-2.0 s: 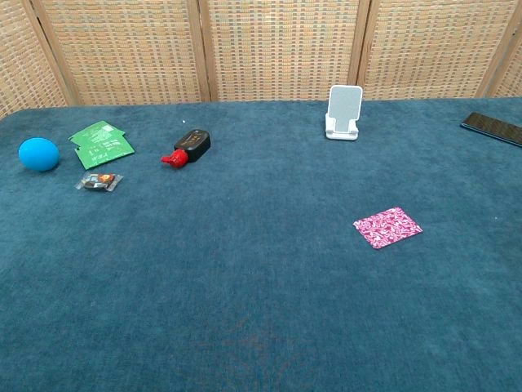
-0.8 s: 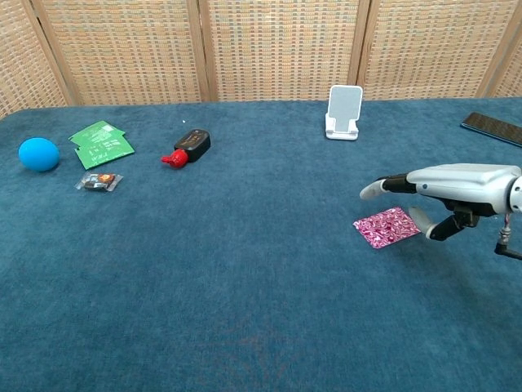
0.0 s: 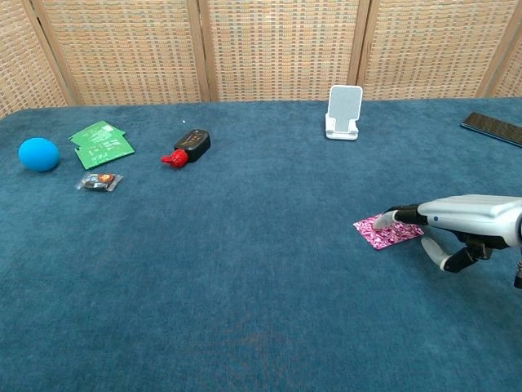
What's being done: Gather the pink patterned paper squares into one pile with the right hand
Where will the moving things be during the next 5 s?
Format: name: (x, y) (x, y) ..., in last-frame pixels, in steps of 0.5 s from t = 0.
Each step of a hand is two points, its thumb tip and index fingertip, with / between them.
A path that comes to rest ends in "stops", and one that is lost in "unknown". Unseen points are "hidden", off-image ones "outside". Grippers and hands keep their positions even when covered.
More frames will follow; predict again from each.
pink patterned paper square: (389, 229) (384, 255) (378, 298) (374, 303) stops
pink patterned paper square: (388, 229) (385, 248) (385, 248) (385, 248) (398, 248) (423, 249) (439, 253) stops
right robot hand: (423, 240)/(375, 225) (427, 270)/(369, 255) (432, 312)/(364, 297) (418, 261)/(355, 247) (434, 260)/(375, 247) (473, 271)/(410, 258) (514, 282)/(448, 268) (489, 244)/(415, 191) (431, 227)/(380, 188) (405, 237)/(364, 206) (401, 247)/(362, 214)

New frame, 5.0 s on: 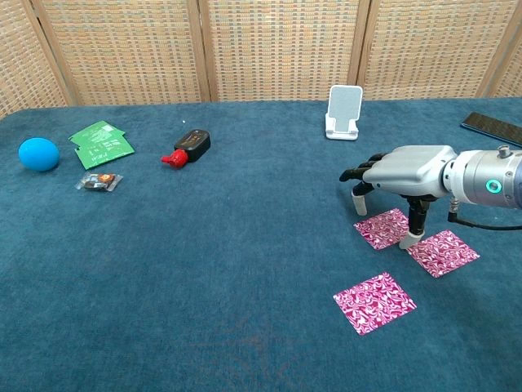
pink patterned paper square: (387, 228) (387, 228) (387, 228) (386, 225) (385, 223) (384, 219) (382, 233) (377, 272) (370, 286) (378, 295) (381, 301)
right robot hand: (401, 247)/(362, 214) (400, 248)/(362, 216) (398, 247)/(362, 216) (394, 245)/(362, 215) (393, 243)/(360, 214) (392, 239)/(358, 208) (392, 255)/(354, 222) (392, 297)/(346, 262) (384, 310)/(338, 273) (392, 319)/(348, 281) (395, 326)/(352, 287)

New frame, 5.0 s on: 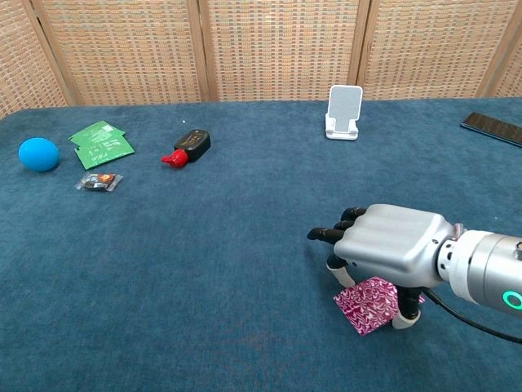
right robot hand: (395, 326)/(352, 287) (388, 325)/(342, 282) (399, 271)/(353, 229) (457, 270)/(414, 229) (456, 278)/(415, 237) (455, 279)/(415, 239) (454, 281)/(415, 240) (453, 281)/(416, 241) (453, 280)/(416, 241) (453, 278)/(421, 241) (452, 276)/(420, 240)

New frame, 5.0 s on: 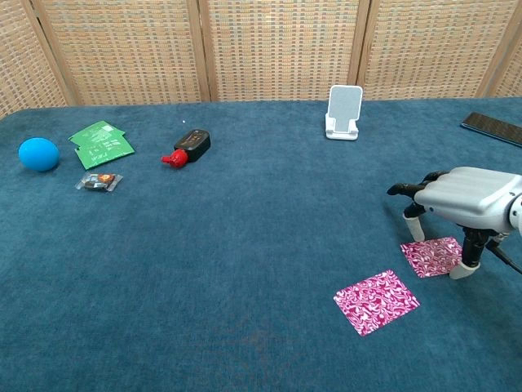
pink patterned paper square: (438, 256) (436, 251) (420, 257) (397, 280) (384, 293) (383, 295) (381, 297) (380, 299) (379, 297) (376, 300) (375, 301)
right robot hand: (452, 276)/(420, 240) (451, 269)/(419, 234) (438, 276)/(402, 239) (417, 300)/(377, 263) (403, 314)/(364, 276) (405, 317)/(365, 279) (405, 318)/(363, 282) (403, 320)/(361, 284) (401, 320)/(359, 282) (399, 316)/(355, 275) (449, 243)/(382, 172)

